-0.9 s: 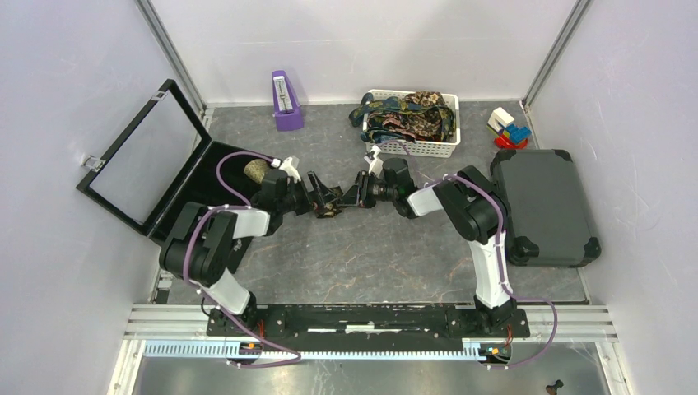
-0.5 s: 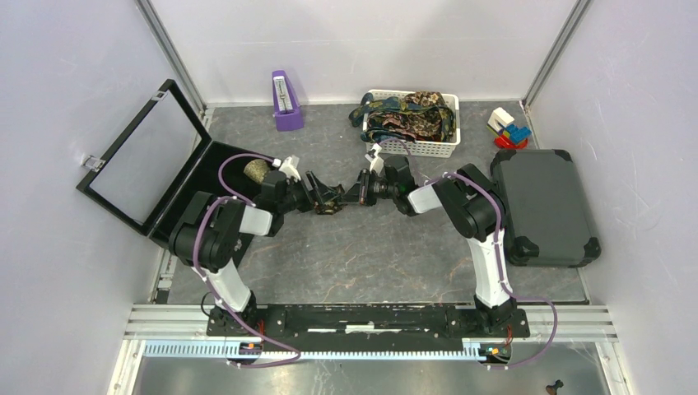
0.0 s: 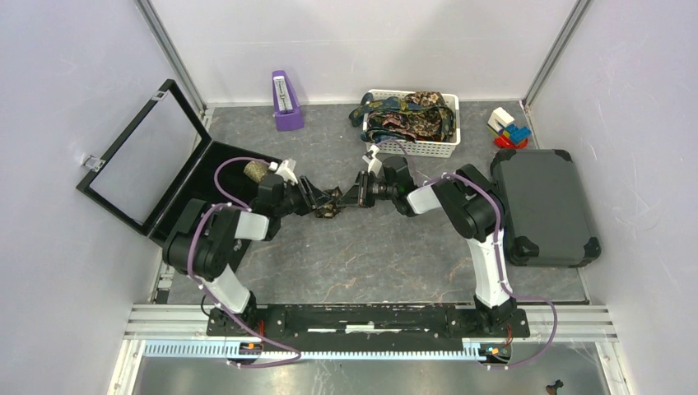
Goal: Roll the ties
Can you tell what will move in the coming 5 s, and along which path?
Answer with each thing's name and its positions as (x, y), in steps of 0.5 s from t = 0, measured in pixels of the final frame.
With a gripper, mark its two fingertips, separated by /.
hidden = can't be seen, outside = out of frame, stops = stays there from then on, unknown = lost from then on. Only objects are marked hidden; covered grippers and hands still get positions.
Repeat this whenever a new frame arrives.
rolled dark patterned tie: (328, 203) (308, 190) (268, 177) (244, 186) (243, 187) (248, 179) (253, 174) stops
robot's left gripper: (326, 201)/(333, 198) (308, 190)/(316, 188) (262, 182)/(273, 177) (239, 204)/(249, 197) (239, 207)/(250, 198) (242, 198)/(253, 189) (241, 192)/(251, 184) (243, 191)/(253, 184) (249, 189)/(261, 180) (251, 190)/(258, 183) (245, 198)/(262, 182)
robot's right gripper: (338, 204)/(338, 204) (319, 193)/(320, 193) (273, 181)/(273, 181) (248, 194)/(249, 194) (249, 191)/(254, 188) (252, 183)/(262, 171) (282, 198)/(291, 184) (292, 204)/(300, 191) (300, 208)/(307, 196) (306, 208)/(311, 197) (308, 208)/(317, 194)

